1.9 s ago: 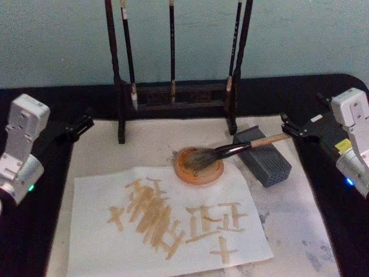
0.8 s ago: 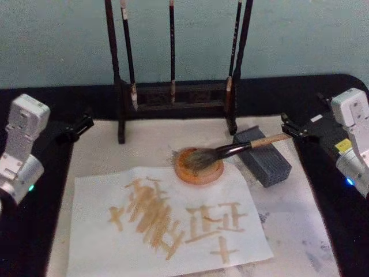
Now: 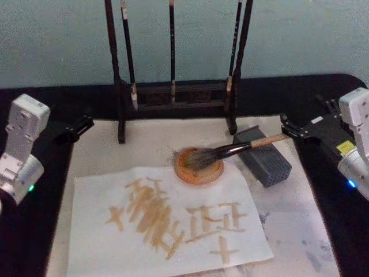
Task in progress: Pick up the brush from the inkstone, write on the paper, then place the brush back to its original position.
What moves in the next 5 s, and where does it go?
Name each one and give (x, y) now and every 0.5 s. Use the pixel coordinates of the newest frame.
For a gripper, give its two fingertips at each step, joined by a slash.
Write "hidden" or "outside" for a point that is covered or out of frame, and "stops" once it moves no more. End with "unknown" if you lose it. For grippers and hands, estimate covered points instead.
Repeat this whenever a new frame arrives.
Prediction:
robot's right gripper: (283, 119)/(317, 101) (289, 125)/(323, 109) (292, 129)/(325, 115) (292, 129)/(321, 121) (293, 130)/(319, 126) (295, 125)/(316, 128) (296, 124)/(313, 131) (295, 124)/(310, 133) (293, 124)/(305, 134) (292, 124)/(301, 137) (289, 123)/(299, 136)

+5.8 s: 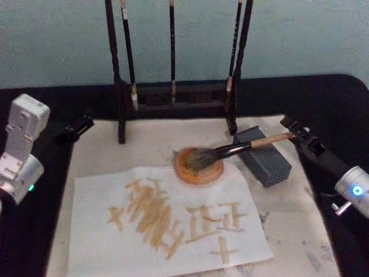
large calligraphy brush with wooden handle: (242, 147) (242, 147) (242, 147) (242, 147) (242, 147) (242, 147) (243, 147) (243, 146) (240, 139) (229, 138) (213, 152)
robot's right gripper: (285, 123)/(293, 138) (284, 123)/(291, 139) (282, 123)/(289, 139) (282, 122)/(289, 138) (283, 123)/(288, 137) (284, 127)/(287, 133) (286, 129)/(287, 132) (286, 129)/(287, 132) (284, 117)/(285, 120) (275, 107)/(276, 109) (248, 118)/(251, 117)

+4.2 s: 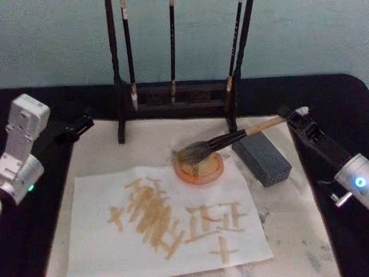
large calligraphy brush with wooden handle: (238, 136) (224, 140) (206, 160) (189, 176) (180, 184) (190, 184) (210, 178) (216, 176) (202, 184) (188, 192) (210, 186)
robot's right gripper: (283, 112)/(284, 114) (265, 109)/(267, 109) (235, 128)/(239, 125) (212, 139)/(216, 136) (198, 149)/(202, 146) (211, 149)/(215, 146) (240, 144)/(243, 141) (250, 134)/(253, 132) (219, 139)/(222, 136) (208, 156)/(211, 154) (239, 152)/(242, 150)

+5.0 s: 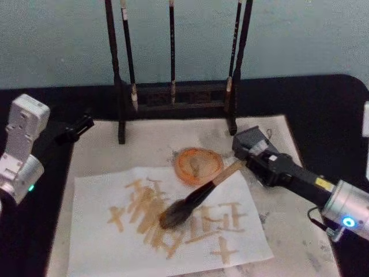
large calligraphy brush with wooden handle: (210, 186) (228, 174) (197, 178) (188, 196) (194, 200) (211, 192) (222, 186) (228, 173) (231, 156) (234, 138) (238, 125)
robot's right gripper: (239, 152)/(242, 150) (262, 143)/(265, 141) (232, 142)/(235, 138) (209, 167)/(212, 164) (225, 165)/(227, 162) (242, 159)/(245, 157) (256, 152)/(259, 150) (262, 140)/(265, 138) (264, 110)/(267, 108) (269, 96)/(272, 95) (276, 96)/(278, 97)

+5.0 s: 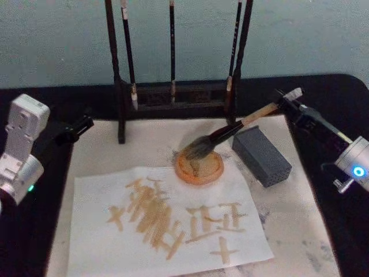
large calligraphy brush with wooden handle: (238, 125) (240, 130) (244, 134) (247, 134) (248, 135) (247, 135) (248, 136) (250, 138) (251, 142) (244, 151) (242, 154)
robot's right gripper: (276, 96)/(278, 97) (278, 103)/(280, 104) (281, 108)/(283, 109) (285, 109)/(288, 110) (285, 111)/(287, 113) (285, 111)/(287, 113) (282, 109)/(288, 113) (282, 110)/(295, 118) (285, 113)/(300, 121) (296, 114)/(314, 122) (305, 113)/(324, 120)

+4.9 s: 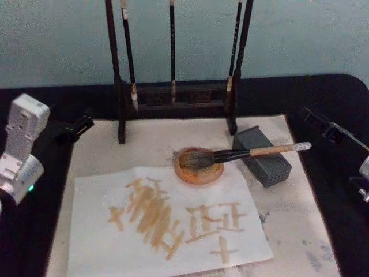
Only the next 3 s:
robot's right gripper: (303, 113)/(321, 121) (313, 110)/(334, 115) (319, 108)/(346, 107) (295, 121)/(328, 104) (265, 140)/(297, 117) (246, 157)/(276, 132) (239, 166)/(268, 141)

